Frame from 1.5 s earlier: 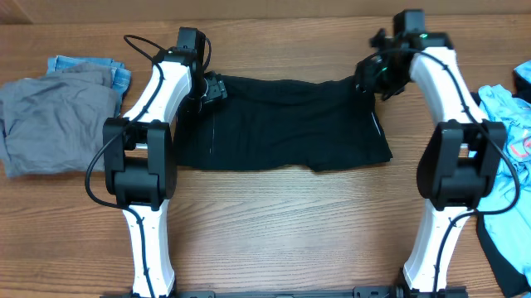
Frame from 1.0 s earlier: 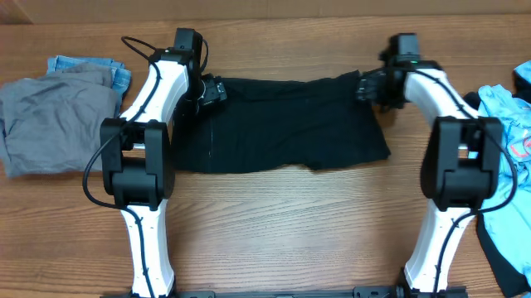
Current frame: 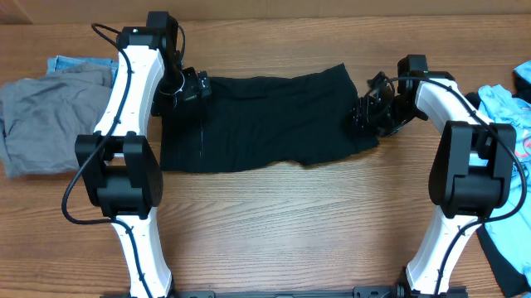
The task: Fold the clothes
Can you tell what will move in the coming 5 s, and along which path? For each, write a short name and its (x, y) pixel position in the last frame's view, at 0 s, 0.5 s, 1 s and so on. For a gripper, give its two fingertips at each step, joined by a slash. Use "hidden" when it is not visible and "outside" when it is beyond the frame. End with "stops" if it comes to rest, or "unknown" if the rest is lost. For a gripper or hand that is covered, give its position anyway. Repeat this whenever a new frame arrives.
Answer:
black garment: (265, 122) (263, 123) (261, 124) (260, 124) (260, 124) (261, 123) (261, 123) (255, 126) (226, 138) (214, 143) (214, 143)
robot's left gripper: (172, 113)/(208, 99) (172, 119)/(208, 105) (147, 123)/(183, 107) (137, 128)/(172, 110) (139, 127)/(174, 109) (155, 121)/(190, 107) (155, 121)/(190, 106) (155, 121)/(190, 106) (155, 120)/(190, 105) (156, 118)/(191, 103) (250, 96)/(250, 96)
robot's right gripper: (343, 124)/(360, 130) (395, 108)/(396, 108) (296, 112)/(296, 112) (241, 134)/(245, 131) (230, 159)/(250, 141) (274, 116)/(304, 110) (266, 123)/(287, 119) (254, 96)/(254, 95) (220, 135)/(220, 135) (232, 142)/(247, 131) (272, 135)/(281, 133)

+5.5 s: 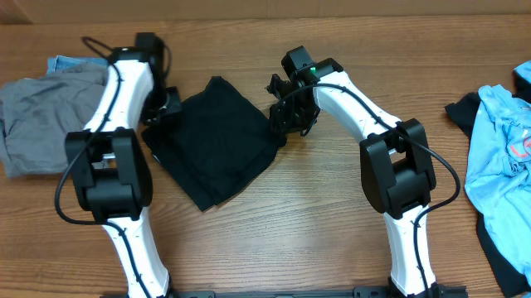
black garment: (214, 143) (214, 143) (214, 143) (180, 123) (146, 103) (114, 95) (85, 106) (56, 117) stops
robot's left gripper: (166, 123)/(170, 122) (168, 153)/(168, 153) (160, 92)/(196, 94) (190, 136)/(201, 136) (173, 121)/(173, 121) (67, 96)/(69, 96) (24, 120)/(29, 117) outside/(17, 134) (57, 124)/(70, 109) (58, 147)/(68, 122) (135, 66)/(182, 70)
robot's right gripper: (272, 136)/(281, 133) (285, 118)/(297, 115) (280, 132)/(299, 128) (258, 144)/(278, 138) (326, 101)/(348, 100) (333, 104)/(356, 104) (334, 106)/(357, 106) (334, 107)/(357, 108) (335, 105)/(355, 105) (334, 107)/(358, 107) (328, 59)/(367, 58)

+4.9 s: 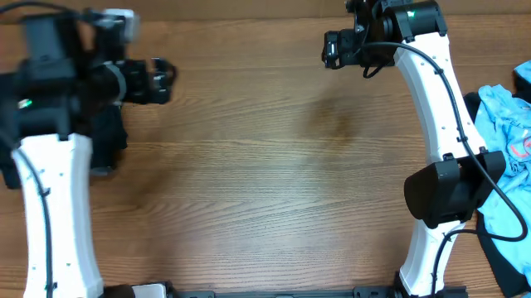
robot's left gripper: (123, 68)/(170, 71) (128, 114)/(178, 118) (126, 171)/(175, 167) (127, 172)/(175, 168) (128, 173)/(176, 169) (128, 173)/(176, 169) (125, 186)/(174, 181) (134, 176)/(179, 174) stops
robot's right gripper: (323, 62)/(362, 60) (365, 48)/(412, 51) (377, 175)/(423, 174) (381, 181)/(427, 180) (389, 165)/(435, 162) (379, 169)/(424, 165) stops

